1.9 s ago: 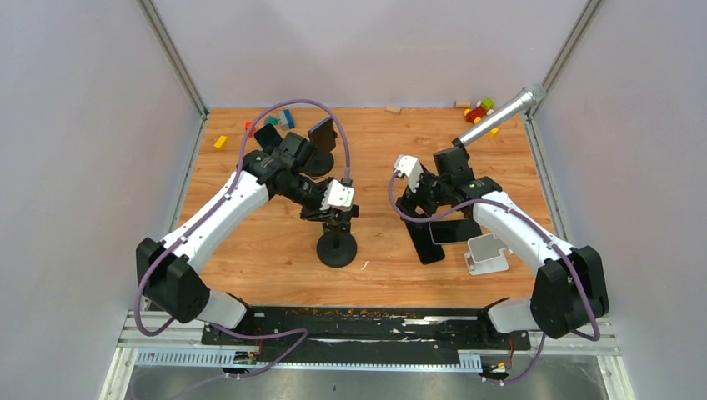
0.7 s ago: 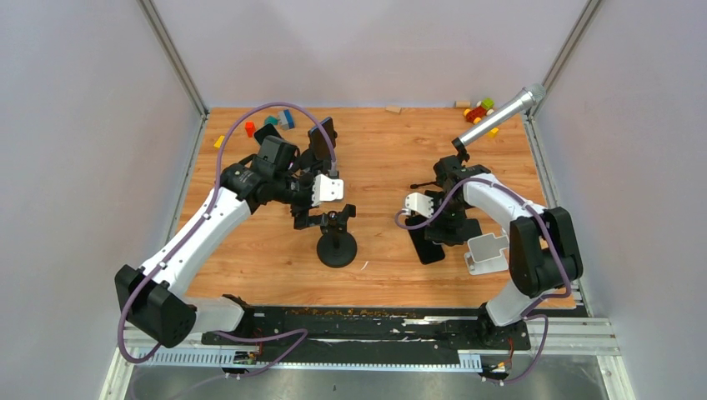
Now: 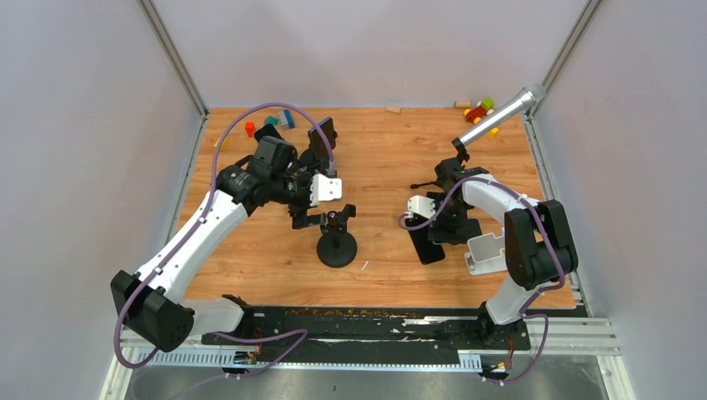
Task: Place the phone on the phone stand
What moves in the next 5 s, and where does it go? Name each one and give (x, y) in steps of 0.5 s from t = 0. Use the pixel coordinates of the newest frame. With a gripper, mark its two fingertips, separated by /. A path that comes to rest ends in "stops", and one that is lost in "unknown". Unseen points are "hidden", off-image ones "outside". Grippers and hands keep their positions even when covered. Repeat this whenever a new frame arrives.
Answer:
black smartphone: (455, 231) (455, 231) (455, 231) (453, 230) (448, 225) (415, 208) (395, 188) (388, 179) (385, 177) (384, 176) (379, 170)
robot's left gripper: (325, 188)/(325, 222) (322, 184)/(324, 218) (322, 183)/(324, 218) (321, 183)/(325, 218) (317, 168)/(330, 200) (326, 165)/(346, 186) (342, 161)/(361, 173) (360, 159)/(376, 162) (371, 163)/(381, 162) (378, 166)/(381, 166) (378, 166)/(379, 165)
robot's right gripper: (454, 243)/(452, 215) (456, 245)/(453, 217) (456, 244)/(453, 222) (450, 243)/(449, 221) (446, 236)/(446, 214) (416, 221)/(420, 197) (386, 195)/(394, 169) (380, 186)/(390, 161) stops

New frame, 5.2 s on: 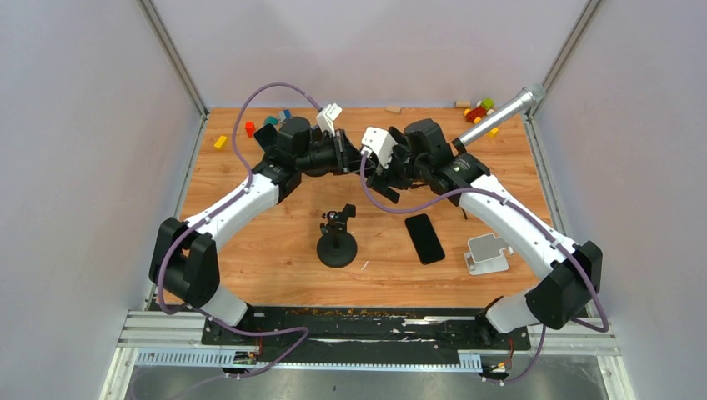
black smartphone: (376, 166) (369, 148) (369, 155) (371, 161) (373, 166) (376, 173) (379, 184) (384, 188) (391, 189) stops
robot's left gripper: (372, 163)/(373, 163) (356, 147)/(357, 147) (355, 153)/(355, 154) (359, 161)/(359, 162) (361, 165)/(361, 166) (362, 168)/(362, 169) (363, 154)/(369, 182) (374, 167)/(377, 194) (385, 193)/(384, 206) (390, 203)/(390, 203) (393, 193)/(393, 193)
robot's right gripper: (377, 188)/(391, 156) (396, 167)/(415, 142) (382, 174)/(385, 159) (382, 176)/(382, 168) (385, 173)/(385, 167) (388, 174)/(387, 171) (391, 179)/(390, 176) (396, 183)/(396, 180) (400, 185)/(401, 181) (399, 182)/(399, 178) (394, 172)/(399, 151)

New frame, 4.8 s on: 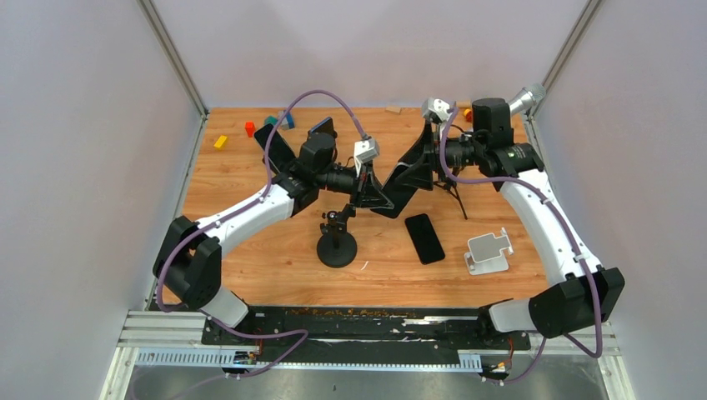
black smartphone: (397, 189) (392, 180) (388, 174) (388, 176) (388, 179) (387, 179) (387, 179) (388, 179) (393, 177) (401, 176) (405, 180)
robot's left gripper: (393, 203)/(393, 203) (392, 189)/(392, 189) (391, 188)/(391, 188) (392, 192)/(392, 192) (391, 194)/(391, 194) (390, 193)/(390, 193) (391, 192)/(391, 192) (392, 193)/(392, 193) (391, 190)/(392, 200) (363, 172)/(373, 202) (346, 206)/(355, 232)
robot's right gripper: (396, 179)/(398, 162) (392, 169)/(397, 149) (387, 172)/(387, 161) (385, 171)/(385, 164) (385, 171)/(385, 164) (385, 173)/(384, 167) (383, 174)/(382, 169) (383, 173)/(382, 169) (383, 171)/(382, 169) (398, 169)/(398, 166) (400, 173)/(401, 170)

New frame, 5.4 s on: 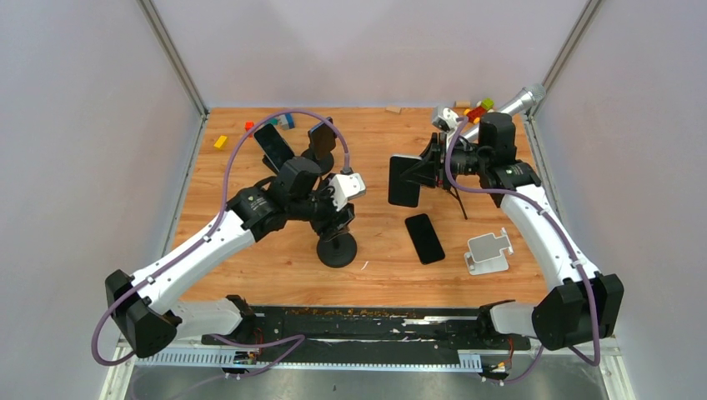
black round-base phone stand: (337, 239) (330, 237) (328, 238) (328, 238) (328, 238) (329, 237) (333, 235) (338, 231) (348, 226) (353, 224) (353, 223)
robot's left gripper: (339, 208)/(349, 229) (331, 215)/(337, 228) (322, 216)/(328, 230) (316, 223)/(322, 236) (317, 219)/(324, 236) (323, 224)/(327, 235) (324, 224)/(328, 234) (335, 216)/(338, 226) (351, 215)/(353, 224) (351, 208)/(354, 219) (344, 194)/(354, 210)

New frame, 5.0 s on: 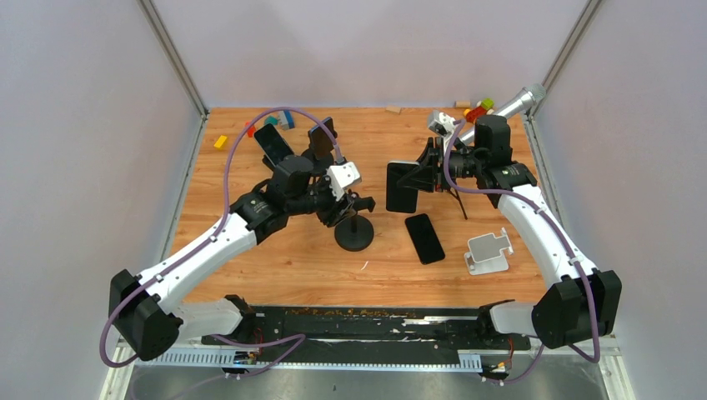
black smartphone: (402, 187) (397, 190) (394, 192) (383, 195) (364, 201) (341, 209) (332, 210) (329, 208) (330, 210) stops
robot's left gripper: (345, 195)/(354, 211) (325, 191)/(335, 203) (320, 198)/(325, 203) (320, 199)/(324, 203) (328, 199)/(332, 202) stops
robot's right gripper: (397, 181)/(397, 179) (391, 186)/(391, 183) (389, 187)/(389, 185) (387, 189)/(387, 186) (363, 199)/(362, 196) (333, 206)/(332, 203) (324, 206)/(323, 203) (323, 208)/(322, 205) (326, 210)/(324, 207) stops

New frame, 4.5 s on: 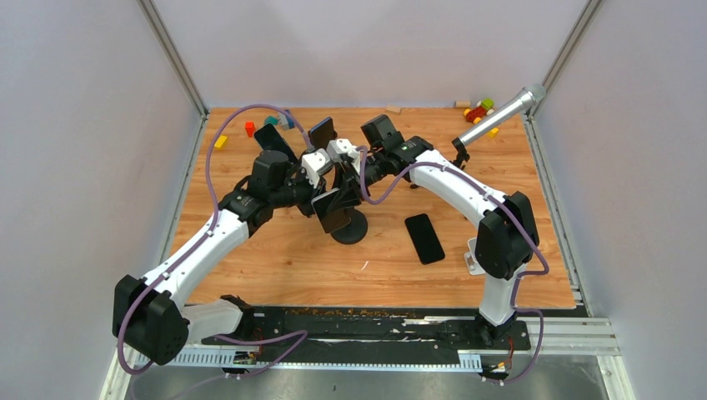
black smartphone: (331, 210) (335, 209) (338, 209) (338, 207) (338, 205) (339, 203) (340, 200) (341, 197) (342, 194) (342, 190) (342, 187)
robot's left gripper: (332, 199)/(334, 202) (332, 199)/(334, 201) (333, 198)/(335, 201) (332, 198)/(334, 200) (331, 197)/(333, 199) (330, 195)/(332, 197) (328, 194)/(330, 196) (328, 192)/(330, 194) (326, 190)/(329, 192) stops
robot's right gripper: (328, 209)/(326, 206) (330, 209)/(328, 206) (334, 207)/(333, 203) (335, 205)/(334, 202) (339, 201)/(339, 197) (340, 199)/(340, 196) (343, 197)/(344, 194) (347, 192)/(349, 190) (345, 191)/(347, 188) (344, 189)/(346, 186) (346, 185)/(348, 182)

